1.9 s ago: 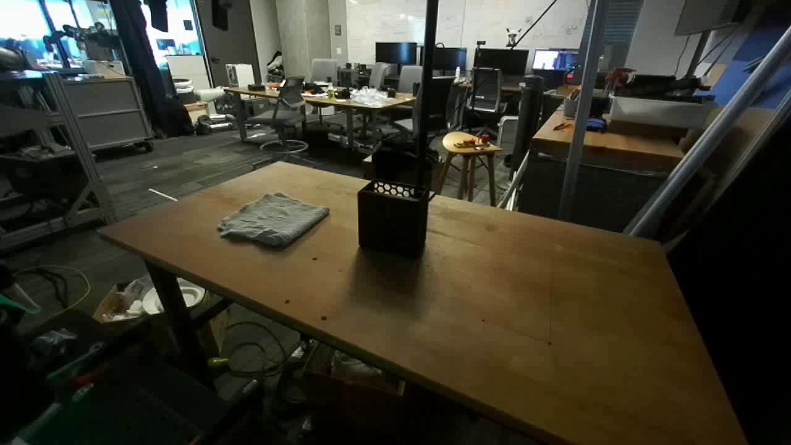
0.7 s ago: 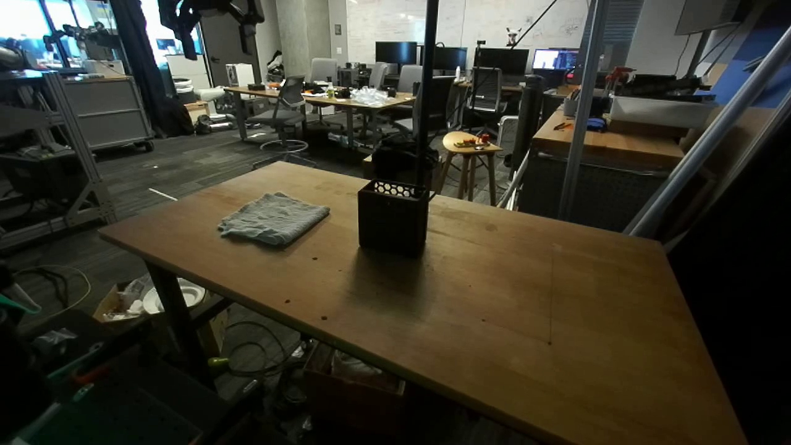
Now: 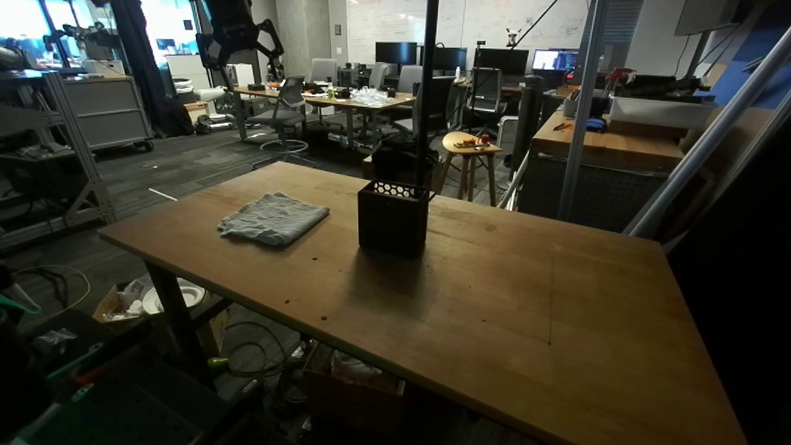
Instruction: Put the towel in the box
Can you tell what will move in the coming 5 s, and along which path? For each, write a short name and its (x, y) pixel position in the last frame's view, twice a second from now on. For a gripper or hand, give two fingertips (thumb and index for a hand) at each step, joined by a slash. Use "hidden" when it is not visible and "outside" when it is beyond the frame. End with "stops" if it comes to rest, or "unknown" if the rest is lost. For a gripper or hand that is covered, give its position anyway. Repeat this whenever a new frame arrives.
light blue towel: (273, 219) (273, 219) (273, 219) (273, 219) (273, 219) (275, 219) (281, 219) (286, 209) (276, 160) (268, 113) (302, 103)
human hand: outside outside outside outside (105, 203)/(113, 198) (119, 207)/(126, 202) (119, 197)/(127, 194) (103, 161)/(110, 156) outside outside outside
gripper: (277, 79)/(234, 89) (287, 100)/(248, 109) (302, 130)/(266, 140) (307, 159)/(273, 168) (296, 182)/(263, 190) (293, 209)/(260, 217) (295, 213)/(277, 217) (293, 199)/(288, 200) (282, 149)/(278, 150) (274, 94)/(269, 95) (312, 85)/(307, 86)

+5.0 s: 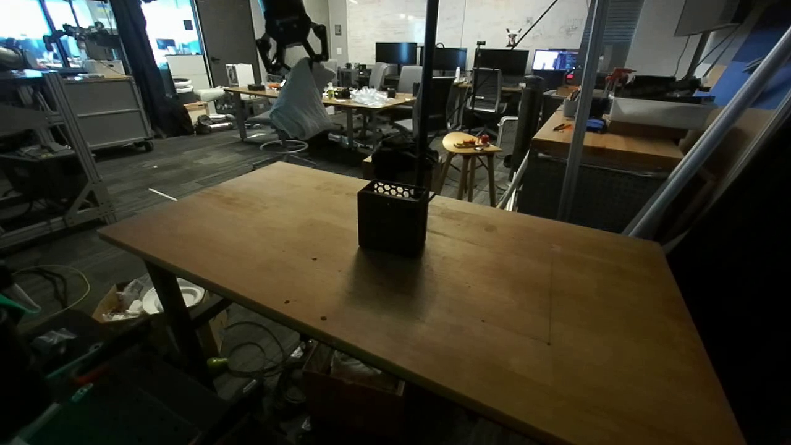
light blue towel: (302, 103) (339, 115) (376, 127) (379, 140) (386, 156) (389, 178) (386, 190) (381, 195) (376, 199) (362, 198) (347, 195)
black perforated box: (393, 219) (393, 219) (393, 219) (393, 219) (393, 219) (393, 219) (393, 219) (390, 219) (386, 220) (376, 216) (368, 212)
human hand: outside outside outside (6, 210)/(12, 222) (19, 233)/(22, 246) outside outside outside outside outside outside
gripper: (312, 85)/(307, 86) (362, 97)/(356, 99) (384, 106)/(378, 107) (390, 119)/(384, 121) (398, 137)/(397, 137) (400, 165)/(400, 165) (395, 183)/(395, 183) (391, 189)/(391, 189) (381, 191)/(380, 191) (359, 201)/(357, 201) (348, 203)/(333, 202)

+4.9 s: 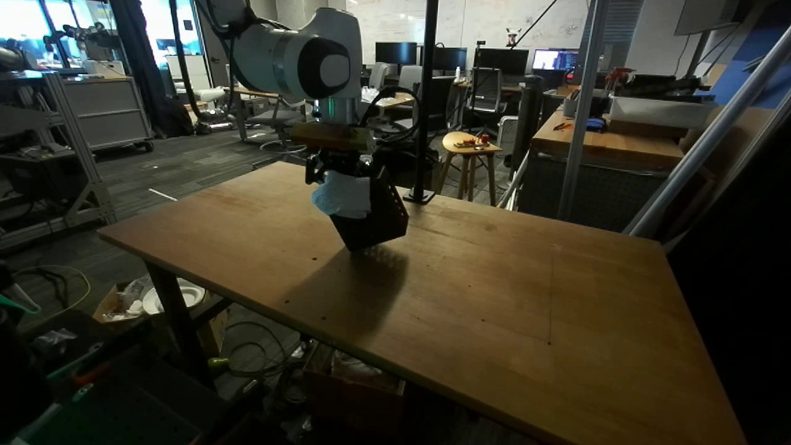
light blue towel: (345, 195) (363, 195) (365, 195) (365, 195) (366, 196) (372, 198) stops
black perforated box: (366, 211) (379, 219) stops
gripper: (347, 203)/(335, 202) (364, 183)/(329, 182) (367, 153)/(326, 155) (359, 154)/(342, 156) (352, 167)/(350, 167) (362, 178)/(360, 178) (370, 186)/(368, 186) (364, 205)/(362, 206) (364, 205)/(362, 205) (379, 173)/(377, 174) (386, 161)/(384, 162)

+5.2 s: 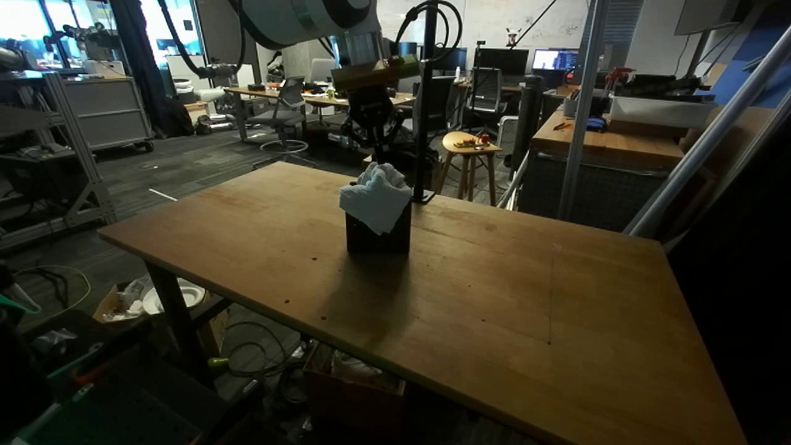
gripper: (384, 163)/(381, 164) (381, 176)/(379, 176) (387, 194)/(385, 195) (388, 224)/(386, 224) (384, 221)/(382, 221) (365, 170)/(363, 171) (333, 142)/(330, 143) (330, 152)/(327, 152) (346, 159)/(342, 160) (363, 178)/(360, 178) (371, 187)/(368, 188)

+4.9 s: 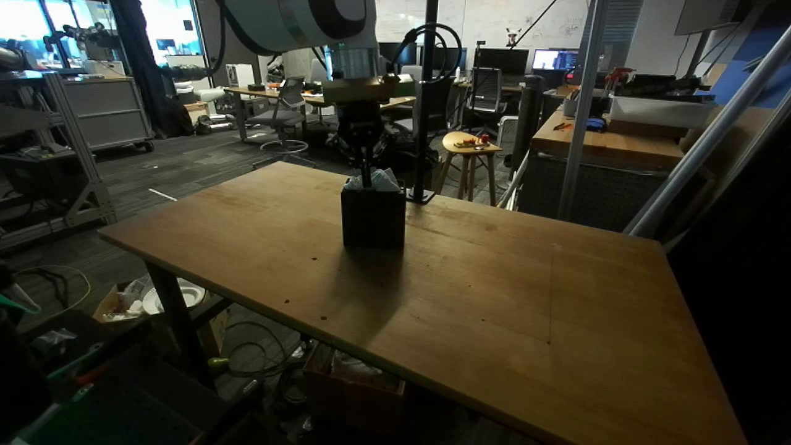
light blue towel: (373, 195) (373, 195) (373, 195) (374, 197) (375, 202) (370, 208) (350, 212) (331, 214) stops
black perforated box: (373, 213) (373, 213) (373, 213) (374, 213) (375, 212) (369, 210) (349, 208) (330, 208) stops
gripper: (370, 187)/(367, 187) (382, 187)/(379, 187) (391, 178)/(389, 178) (387, 180)/(385, 180) (379, 190)/(376, 190) (365, 199)/(363, 199) (346, 215)/(343, 215) (323, 208)/(320, 208) (302, 150)/(299, 150) (288, 125)/(272, 125) (289, 126)/(273, 126)

